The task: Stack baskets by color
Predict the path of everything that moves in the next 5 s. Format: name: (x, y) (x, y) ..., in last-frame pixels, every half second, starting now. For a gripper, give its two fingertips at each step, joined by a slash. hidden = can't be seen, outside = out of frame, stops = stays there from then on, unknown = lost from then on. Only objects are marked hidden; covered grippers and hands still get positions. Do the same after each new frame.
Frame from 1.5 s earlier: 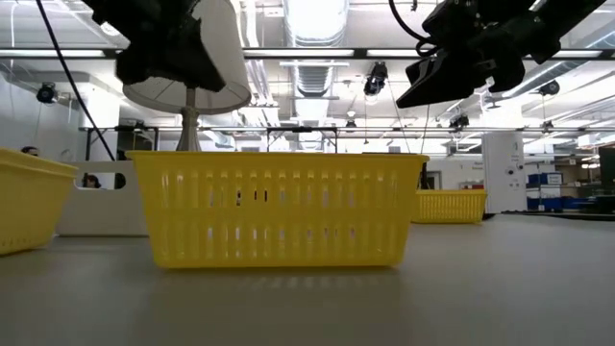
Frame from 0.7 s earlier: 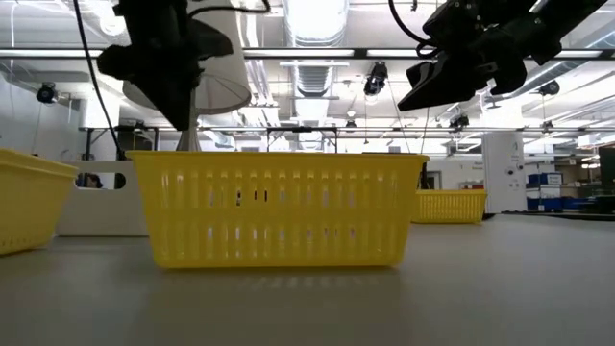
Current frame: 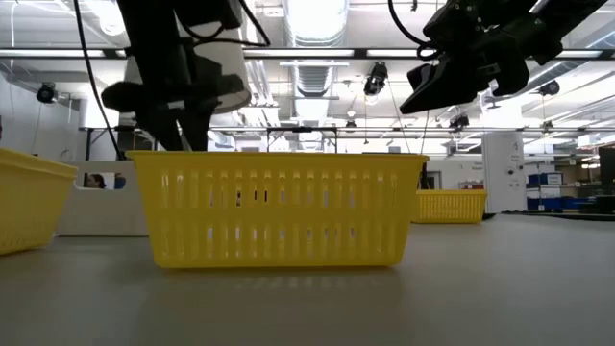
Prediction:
white plastic bin: (123, 198) (124, 198) (125, 197) (126, 197) (139, 171) (195, 101) (261, 63) (316, 39) (341, 72) (339, 144) (336, 154)
robot's left gripper: (182, 162)/(200, 161) (177, 196)/(196, 197) (180, 203)/(191, 204) (185, 203)/(185, 203) (160, 185)/(160, 185) (186, 88)/(186, 88) (264, 46)/(264, 46) (318, 19)/(318, 19) (345, 72)/(345, 72) (334, 134)/(334, 134) (332, 141)/(332, 141)
robot's right gripper: (403, 109)/(403, 109) (404, 109)/(404, 109) (404, 109)/(404, 109) (404, 110)/(404, 110) (408, 114)/(408, 114) (430, 110)/(430, 110) (443, 82)/(443, 82) (449, 73)/(449, 73) (455, 75)/(455, 75) (469, 67)/(469, 67) (469, 69)/(469, 69)

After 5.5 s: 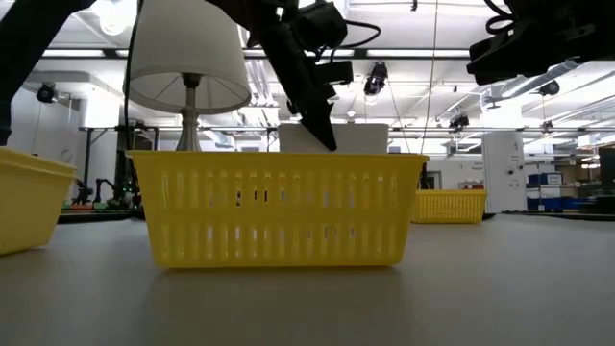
white plastic bin: (333, 162) (334, 171) (334, 187) stops
robot's left gripper: (331, 149)/(331, 149) (332, 148)/(333, 149) (338, 90)/(339, 88) (326, 26)/(325, 16) (286, 11)/(283, 3) (253, 18)/(251, 13) (249, 19)/(248, 16) (252, 29)/(252, 28) (253, 19)/(253, 16) (254, 23)/(255, 20) (255, 25)/(256, 23)
robot's right gripper: (469, 69)/(469, 69) (469, 69)/(469, 69) (467, 65)/(467, 65) (435, 32)/(435, 32) (379, 51)/(379, 51) (407, 68)/(407, 68) (438, 41)/(438, 41) (486, 68)/(486, 68) (596, 144)/(596, 144) (594, 142)/(594, 145) (539, 90)/(535, 97)

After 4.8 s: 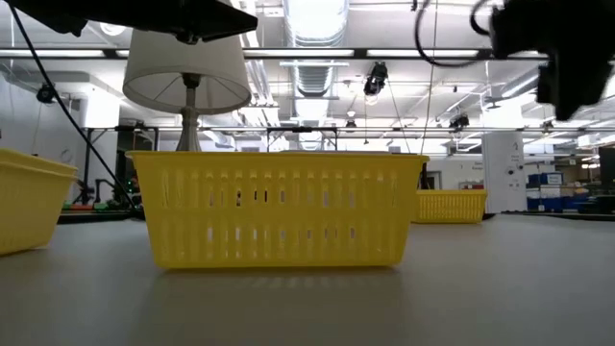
yellow slotted basket: hidden hidden hidden hidden hidden hidden hidden (584, 189) (488, 127) (398, 72) (343, 53)
robot's left gripper: (255, 24)/(256, 22) (258, 31)/(258, 30) (260, 37)/(260, 36) (258, 42)/(259, 42) (255, 49)/(257, 50) (254, 49)/(257, 50) (254, 52)/(256, 54) (253, 53)/(256, 54) (254, 58)/(257, 55) (253, 55)/(256, 52) (252, 45)/(255, 42)
robot's right gripper: (567, 106)/(565, 114) (495, 64)/(487, 75) (520, 60)/(520, 79) outside outside outside outside outside (479, 92)/(479, 92) (417, 38)/(416, 39) (365, 22)/(364, 22)

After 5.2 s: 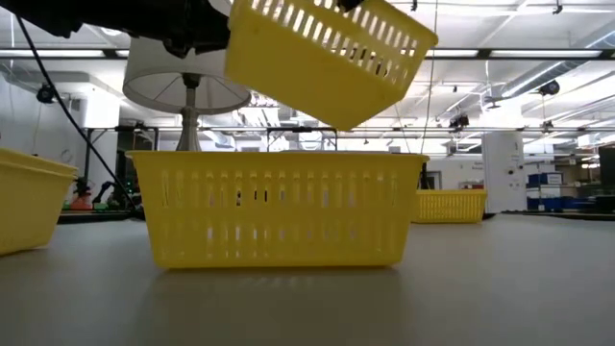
yellow slotted basket: (278, 209) (278, 209) (284, 207) (299, 207) (306, 208) stops
yellow slotted basket: (329, 54) (310, 75) (307, 98) (306, 104) (304, 137) (305, 192) stops
robot's left gripper: (249, 38)/(252, 34) (241, 28)/(243, 23) (234, 16)/(234, 9) (233, 14)/(232, 6) (233, 14)/(232, 6) (232, 12)/(231, 4) (224, 1)/outside outside (238, 21)/(234, 6) (285, 48)/(283, 36) (293, 43)/(292, 27)
robot's right gripper: (349, 8)/(348, 9) (320, 32)/(319, 33) (322, 77)/(322, 77) (327, 79)/(327, 80) (327, 71)/(323, 75) (336, 65)/(325, 77) (357, 2)/(343, 11) (345, 13)/(337, 16) (344, 22)/(339, 23) outside (440, 1)/(433, 4)

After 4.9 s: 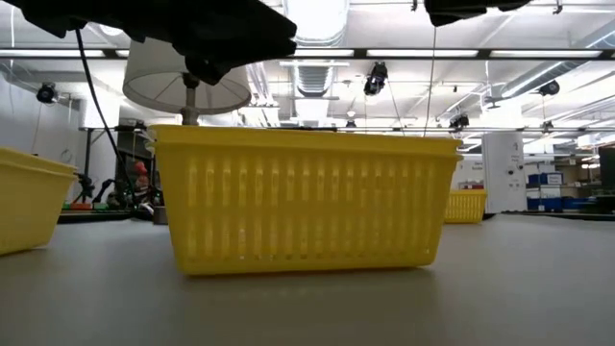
yellow slotted basket: (446, 205) (446, 205) (446, 205) (446, 205) (446, 205) (446, 205) (446, 205) (446, 205) (447, 205) (451, 195) (468, 184)
yellow slotted basket: (446, 209) (446, 209) (446, 209) (446, 209) (446, 209) (446, 209) (446, 209) (446, 209) (447, 209) (451, 200) (467, 193)
robot's left gripper: (292, 46)/(291, 31) (292, 53)/(293, 34) (72, 70)/(50, 41) (1, 69)/outside (169, 37)/(156, 7) (192, 53)/(179, 38) (189, 54)/(179, 44) stops
robot's right gripper: (436, 0)/(428, 3) (452, 7)/(444, 10) (456, 10)/(448, 13) (460, 18)/(452, 21) (438, 61)/(436, 61) (421, 103)/(421, 103) (432, 166)/(433, 168) (418, 186)/(417, 186) (419, 192)/(419, 192) (420, 185)/(420, 185) (432, 162)/(432, 162)

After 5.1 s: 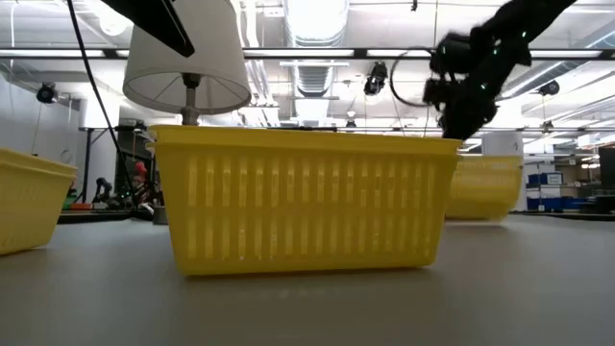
yellow slotted basket: (472, 182) (465, 161) (442, 103) (398, 52) (325, 14) (300, 56) (301, 86) (299, 169) (299, 180) stops
yellow slotted basket: (471, 191) (467, 209) stops
robot's left gripper: (189, 54)/(181, 47) (192, 52)/(184, 46) (198, 49)/(191, 44) (221, 2)/(222, 12) (176, 13)/(177, 21) (169, 1)/(169, 8) outside/(168, 6) outside/(169, 4) outside/(170, 2) outside outside
robot's right gripper: (438, 159)/(438, 159) (435, 134)/(435, 134) (421, 70)/(421, 70) outside outside outside (224, 8)/(224, 8) (222, 61)/(224, 58) (298, 44)/(292, 41) (371, 49)/(368, 48) (426, 94)/(424, 93)

